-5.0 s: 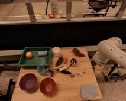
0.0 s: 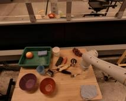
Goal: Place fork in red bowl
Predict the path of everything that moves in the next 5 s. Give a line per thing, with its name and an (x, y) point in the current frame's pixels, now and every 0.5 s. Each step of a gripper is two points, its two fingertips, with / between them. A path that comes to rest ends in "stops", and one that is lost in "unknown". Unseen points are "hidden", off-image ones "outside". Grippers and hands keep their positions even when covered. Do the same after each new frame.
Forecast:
silver fork: (78, 75) (76, 75) (74, 75) (72, 75) (70, 75) (69, 75) (67, 75) (65, 75) (63, 75) (62, 74) (60, 74)
robot's right gripper: (83, 76)/(78, 65) (82, 75)/(78, 67) (81, 72)/(80, 69) (80, 71)/(80, 70) (81, 70)/(81, 69) (81, 68)/(81, 67) (79, 67)/(79, 66) (76, 67)/(75, 66) (72, 67)/(71, 65) (68, 68)/(67, 67) (64, 70)/(63, 69)

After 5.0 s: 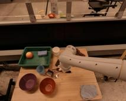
silver fork: (60, 74) (58, 75) (55, 76) (53, 76) (51, 77) (49, 77) (47, 78) (44, 78) (42, 79) (41, 79) (40, 81)
robot's right gripper: (64, 70)/(63, 69) (60, 72)/(59, 71) (56, 73)/(55, 72) (52, 73)/(51, 73) (50, 73)/(49, 73) (49, 74)/(48, 73) (48, 74)/(46, 73) (47, 74)/(45, 73) (46, 74)/(44, 73) (44, 73)/(44, 73) (44, 75)/(43, 75)

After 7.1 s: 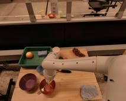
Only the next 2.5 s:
silver fork: (44, 88) (45, 88) (48, 86) (50, 87) stops
robot's right gripper: (50, 83)/(47, 80) (54, 85)/(44, 78) (56, 85)/(44, 76) (56, 85)/(44, 76) (56, 85)/(44, 77) (55, 85)/(43, 76)

